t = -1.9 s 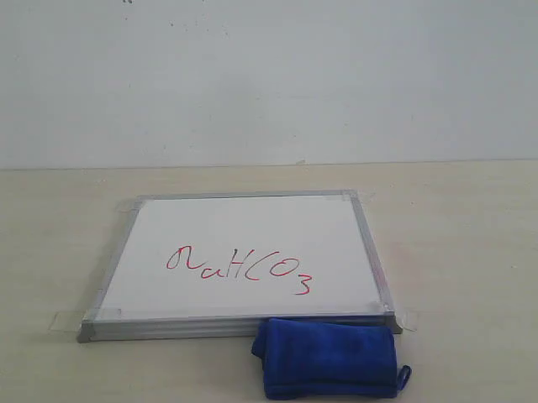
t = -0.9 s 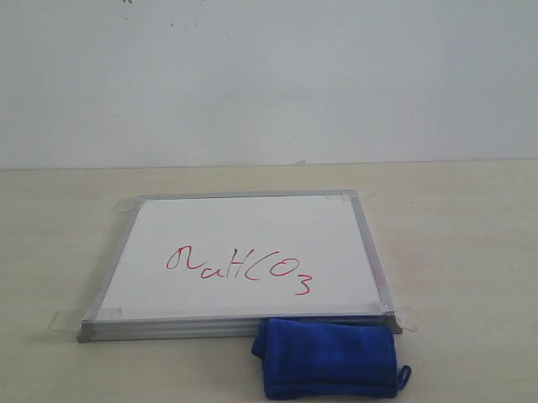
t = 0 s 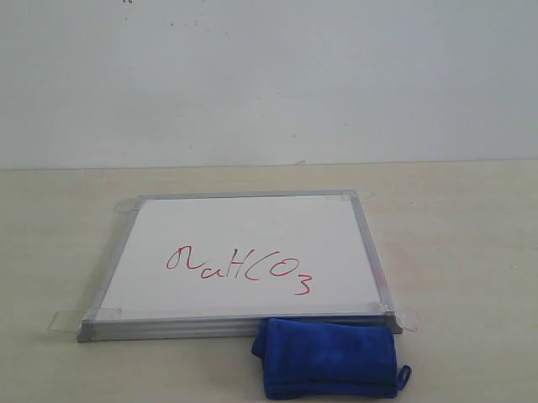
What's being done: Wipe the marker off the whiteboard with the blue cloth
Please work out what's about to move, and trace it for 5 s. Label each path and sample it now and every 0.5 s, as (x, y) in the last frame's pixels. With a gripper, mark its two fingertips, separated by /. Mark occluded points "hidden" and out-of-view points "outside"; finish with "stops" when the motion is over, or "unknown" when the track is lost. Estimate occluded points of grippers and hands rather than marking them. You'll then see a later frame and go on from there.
blue cloth: (329, 359) (329, 359) (329, 359) (329, 359) (329, 359) (329, 359) (329, 359) (329, 359) (329, 356) (330, 342) (287, 254)
robot's right gripper: outside (513, 150)/(513, 150) (411, 275)/(411, 275) (327, 324)/(327, 323) (320, 322)/(320, 322) (311, 336)/(309, 329) (313, 371)/(306, 323) (320, 385)/(317, 340) (315, 398)/(317, 342) (320, 374)/(321, 357) (267, 242)/(276, 228)

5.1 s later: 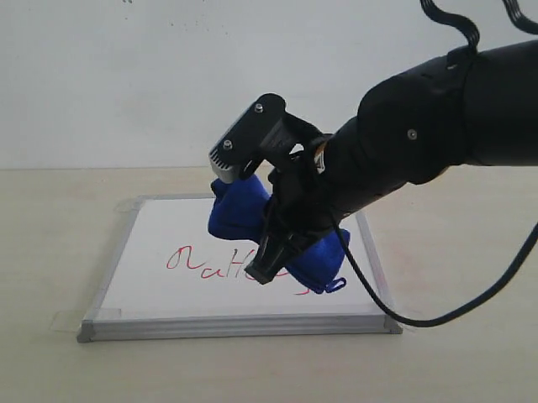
blue cloth: (277, 233) (243, 191) (167, 188) (145, 216) (156, 251) (208, 249) (172, 244) (165, 241) (185, 235) (191, 250) (192, 269)
robot's right gripper: (262, 237)/(271, 223) (229, 194)/(242, 184) (132, 184)/(148, 181) (114, 208)/(129, 205) (137, 253)/(150, 250) (192, 243)/(204, 240) (158, 246)/(169, 240) (158, 240)/(169, 235) (173, 236)/(185, 232) (151, 270)/(162, 265) (164, 282)/(175, 276)

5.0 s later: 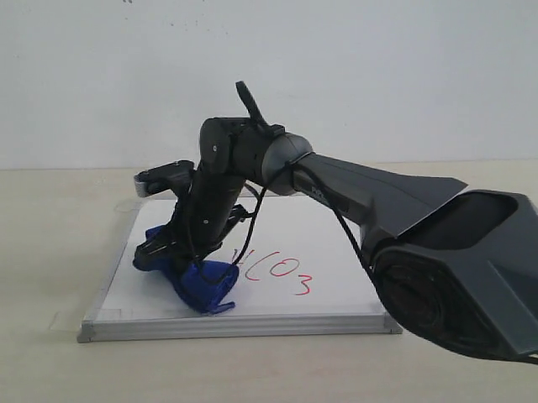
blue cloth: (192, 269) (198, 274) (256, 269) (306, 270) (233, 272) (229, 262) (224, 252) (216, 247) (206, 247) (250, 238) (293, 262)
robot's right gripper: (164, 282)/(175, 276) (182, 281)/(193, 273) (238, 271)/(247, 263) (309, 272)/(319, 265) (191, 294)/(201, 286) (244, 259)/(255, 255) (176, 253)/(187, 248) (266, 237)/(276, 233) (195, 254)/(205, 249) (261, 237)/(271, 233) (251, 280)/(259, 271)

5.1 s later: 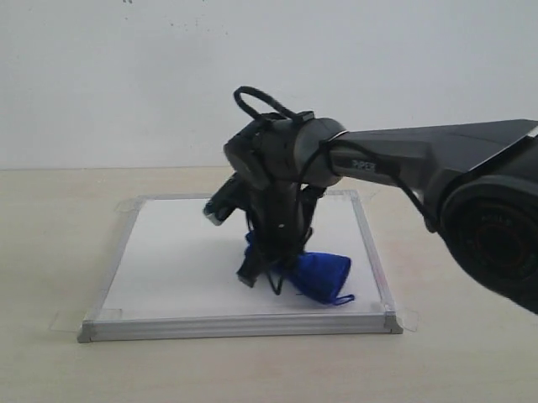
blue cloth: (302, 269) (310, 278) (289, 282) (318, 279) (279, 278) (237, 274) (195, 269) (231, 265) (286, 262) (337, 210) (434, 200)
robot's right gripper: (285, 277)/(292, 267) (287, 287)/(296, 280) (254, 305)/(262, 296) (324, 279)/(334, 273) (204, 297)/(214, 290) (274, 242)/(284, 237) (199, 252)/(211, 249) (181, 276)/(193, 271) (281, 252)/(291, 248) (312, 181)/(324, 176) (410, 193)/(424, 188)

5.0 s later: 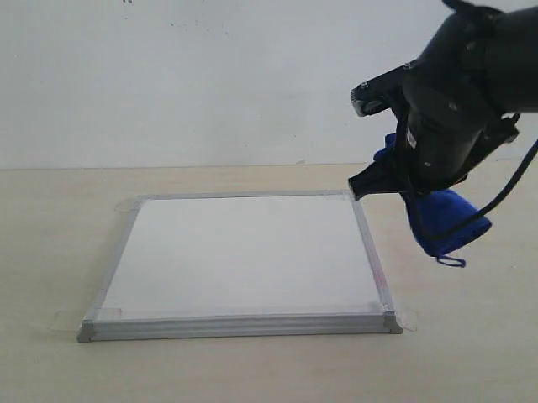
blue cloth: (434, 200) (435, 201) (417, 197) (403, 228) (400, 240) (400, 248) stops
robot's right gripper: (410, 193)/(424, 188) (414, 189)/(428, 189) (392, 176)/(405, 176) (386, 225)/(399, 225) (381, 242)/(393, 242) (382, 243)/(394, 243) (369, 245)/(409, 246) (378, 207)/(382, 208) (398, 231)/(399, 231) (442, 223)/(442, 223) outside

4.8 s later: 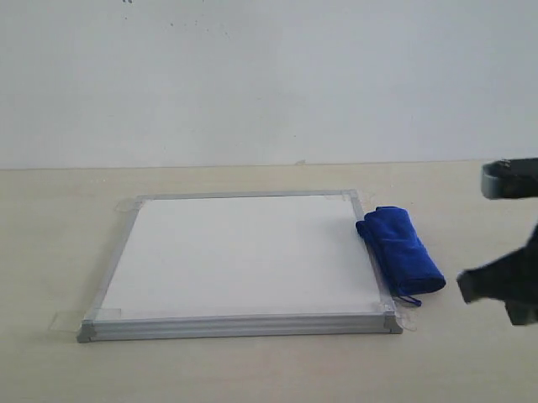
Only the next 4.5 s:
robot's right gripper: (509, 312)/(509, 312) outside outside outside outside outside outside stops

